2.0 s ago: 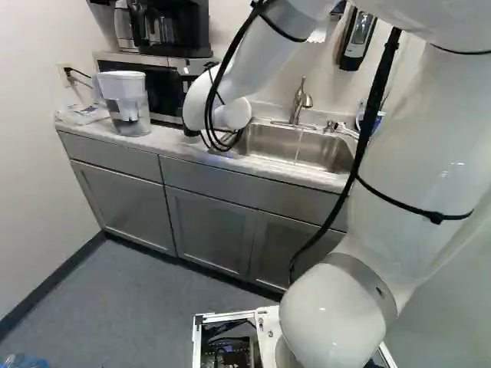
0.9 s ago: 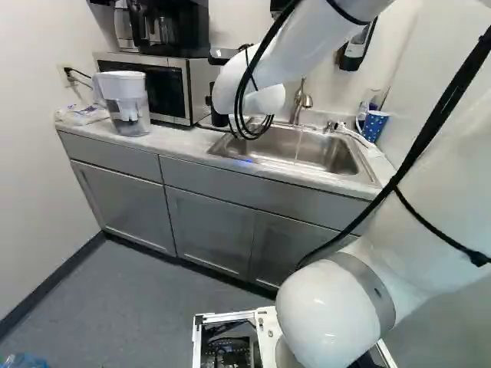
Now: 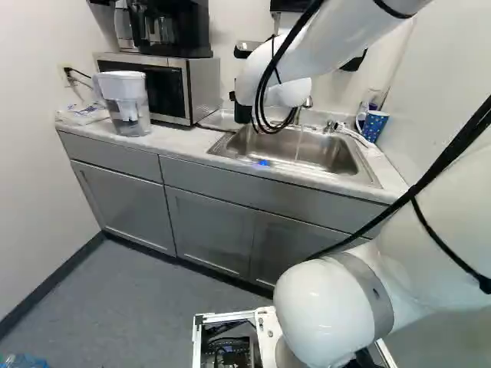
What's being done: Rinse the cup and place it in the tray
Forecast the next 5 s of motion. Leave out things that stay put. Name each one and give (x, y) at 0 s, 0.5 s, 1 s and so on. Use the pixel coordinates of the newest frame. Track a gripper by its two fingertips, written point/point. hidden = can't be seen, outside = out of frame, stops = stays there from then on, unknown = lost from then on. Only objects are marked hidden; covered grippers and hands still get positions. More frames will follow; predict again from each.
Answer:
black cup: (243, 108) (255, 110) (265, 117) (274, 124) (282, 132) (288, 138) (297, 142) (298, 141) (300, 139) stops
robot gripper: (233, 99)/(253, 101) (246, 101)/(266, 103) (256, 108)/(275, 110) (265, 116)/(284, 118) (273, 123)/(293, 126) (280, 130)/(299, 132) (289, 133)/(308, 136) (290, 133)/(309, 135) stops

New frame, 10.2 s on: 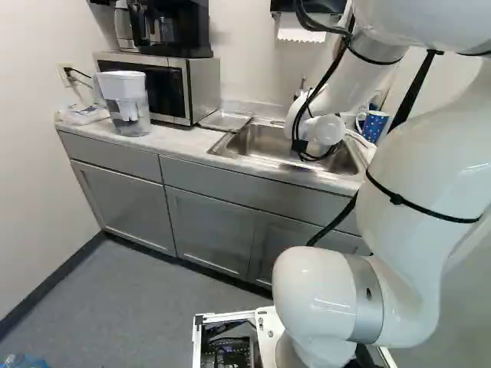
black cup: (300, 137) (300, 137) (299, 137) (289, 136) (278, 134) (270, 128) (265, 122) (262, 115) (261, 109) (261, 105) (260, 102)
robot gripper: (292, 130)/(310, 132) (292, 130)/(310, 132) (291, 130)/(309, 132) (280, 128)/(299, 130) (270, 126)/(288, 128) (261, 120)/(280, 122) (256, 113)/(275, 116) (253, 106)/(272, 108) (254, 99)/(273, 105) (257, 94)/(273, 104) (259, 90)/(272, 105)

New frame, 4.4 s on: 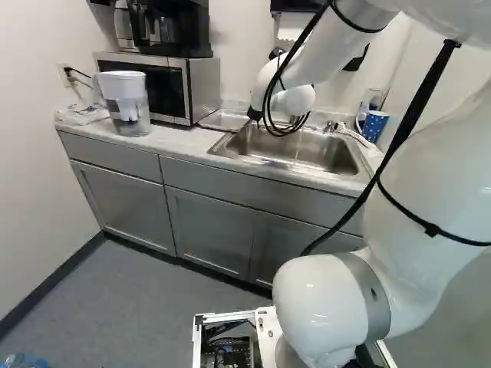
black cup: (262, 106) (260, 103) (259, 100) (258, 98) stops
robot gripper: (257, 94)/(274, 104) (259, 91)/(272, 105) (261, 88)/(270, 105) (262, 87)/(268, 105) (264, 87)/(265, 105) stops

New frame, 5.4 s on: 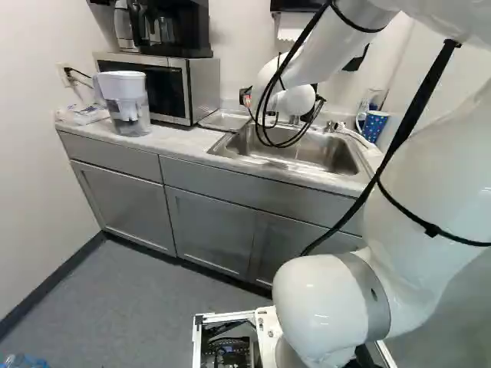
black cup: (256, 96) (257, 98) (258, 100) (259, 103) (260, 104) (261, 105) (260, 105) (257, 104) (250, 101) (241, 102) (233, 105)
robot gripper: (263, 86)/(265, 105) (262, 86)/(267, 105) (261, 88)/(269, 105) (259, 90)/(271, 105) (256, 93)/(272, 103) (254, 96)/(272, 101) (251, 97)/(270, 99) (248, 96)/(268, 98) (240, 93)/(259, 95) (232, 94)/(250, 96) (224, 97)/(242, 99)

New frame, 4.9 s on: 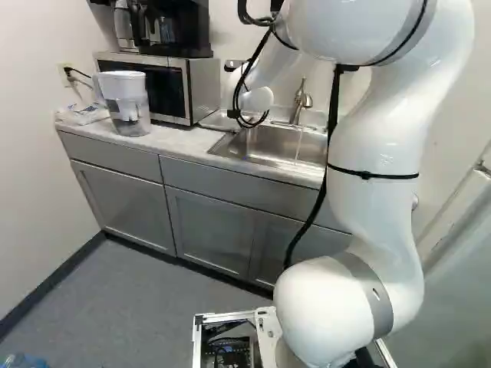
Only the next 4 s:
black cup: (234, 104) (231, 107) (230, 109) (229, 111) stops
robot gripper: (225, 97)/(243, 98) (222, 100)/(239, 101) (221, 101)/(238, 103) (220, 103)/(238, 105) (220, 105)/(238, 107) (218, 104)/(241, 106) (216, 101)/(244, 104) (215, 96)/(245, 98) (215, 88)/(245, 90)

